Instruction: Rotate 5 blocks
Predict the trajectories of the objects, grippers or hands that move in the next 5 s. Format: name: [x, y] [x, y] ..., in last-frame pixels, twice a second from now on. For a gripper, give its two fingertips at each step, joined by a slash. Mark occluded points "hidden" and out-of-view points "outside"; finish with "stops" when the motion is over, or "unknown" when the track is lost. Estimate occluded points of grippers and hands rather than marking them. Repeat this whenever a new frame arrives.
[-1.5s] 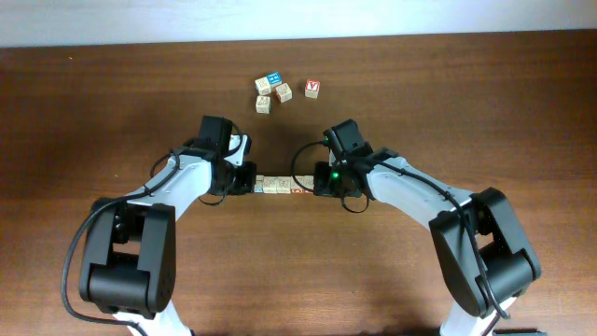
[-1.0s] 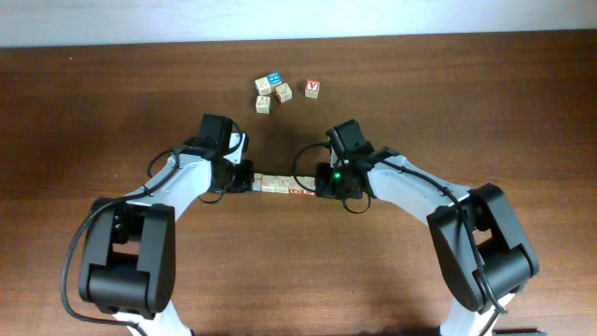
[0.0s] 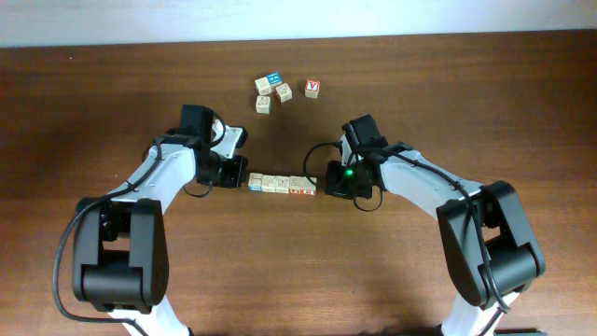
wooden block with blue side: [256, 182] [256, 182] [256, 182] [256, 182] [255, 182] [254, 182] [252, 182] [246, 180] stops
plain wooden picture block: [269, 183] [269, 183] [269, 184] [269, 184] [268, 184] [267, 184] [265, 183] [259, 181] [256, 179] stops
plain wooden picture block: [283, 184] [283, 184] [283, 185] [283, 185] [282, 185] [280, 185] [278, 185] [271, 180] [267, 177] stops
wooden block with red side: [296, 185] [296, 185] [297, 185] [297, 186] [296, 186] [294, 187] [291, 186] [284, 179] [280, 175] [277, 172] [274, 170]
wooden block with red side: [310, 186] [310, 186] [310, 186] [310, 186] [309, 187] [307, 188] [305, 188] [298, 178] [293, 173] [290, 169] [285, 167]
robot's right gripper: [327, 190]/[327, 190] [327, 190]/[327, 190] [327, 189]/[327, 189] [323, 186]/[323, 186] [321, 186]/[321, 186] [316, 187]/[316, 187] [315, 189]/[315, 189] [307, 180]/[307, 180] [298, 172]/[298, 172] [295, 168]/[295, 168] [292, 167]/[292, 167]

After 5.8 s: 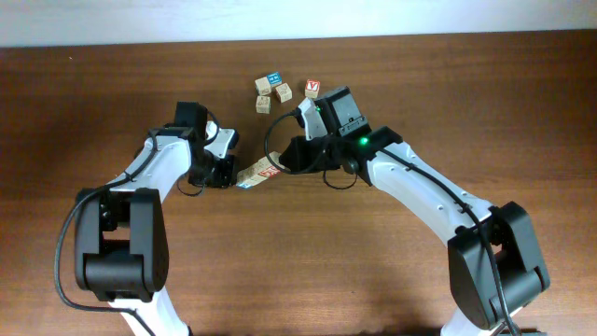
plain wooden picture block: [259, 172] [259, 171] [258, 171] [255, 171] [252, 171] [249, 171] stops
wooden block with red side: [268, 167] [266, 166] [263, 165] [257, 165] [254, 164] [250, 164] [245, 164] [243, 164] [243, 164] [243, 164] hidden
wooden block with red side: [277, 161] [274, 161] [267, 160] [261, 159] [257, 158] [251, 158] [244, 158] [243, 158] [243, 158] [243, 158] hidden
robot's left gripper: [236, 181]/[236, 181] [239, 181]/[239, 181] [241, 181]/[241, 181] [241, 181]/[241, 181] [239, 182]/[239, 182] [229, 182]/[229, 182] [210, 178]/[210, 178] stops
robot's right gripper: [280, 161]/[280, 161] [278, 159]/[278, 159] [275, 159]/[275, 159] [265, 158]/[266, 158] [261, 158]/[261, 158] [254, 157]/[254, 157] [248, 157]/[248, 157] [245, 157]/[245, 157] [239, 159]/[246, 156] [234, 161]/[245, 155] [231, 161]/[245, 153]

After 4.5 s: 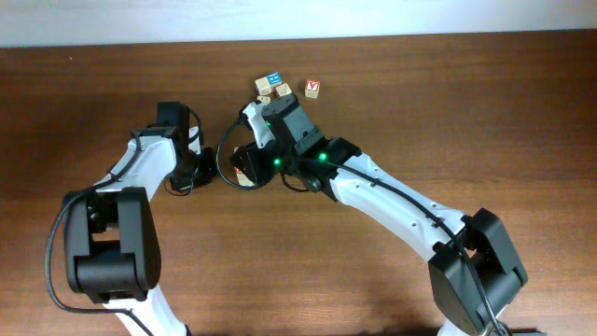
robot's left gripper: [210, 179]/[210, 179] [210, 179]/[210, 179] [210, 179]/[210, 179] [210, 179]/[210, 179] [210, 178]/[210, 178] [112, 131]/[151, 127] outside/[47, 133] stops
robot's right gripper: [234, 161]/[245, 155] [231, 161]/[245, 153] [227, 165]/[242, 156] [227, 165]/[242, 156] [224, 160]/[239, 152] [379, 90]/[417, 88] [563, 153]/outside [543, 142]/outside [495, 137]/[556, 152] [430, 199]/[480, 200] [429, 200]/[478, 201]

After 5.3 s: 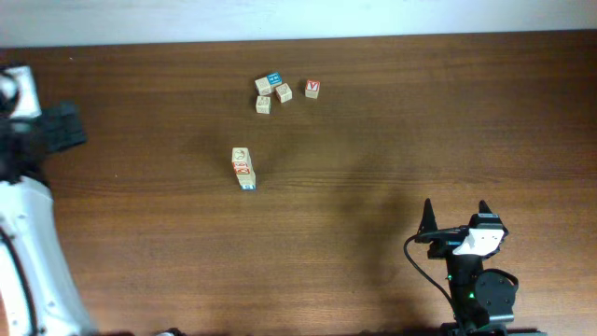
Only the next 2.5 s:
robot's left gripper: [7, 126]/[71, 114] [111, 140]/[173, 144] [140, 205]/[195, 209] [144, 210]/[197, 214] stops

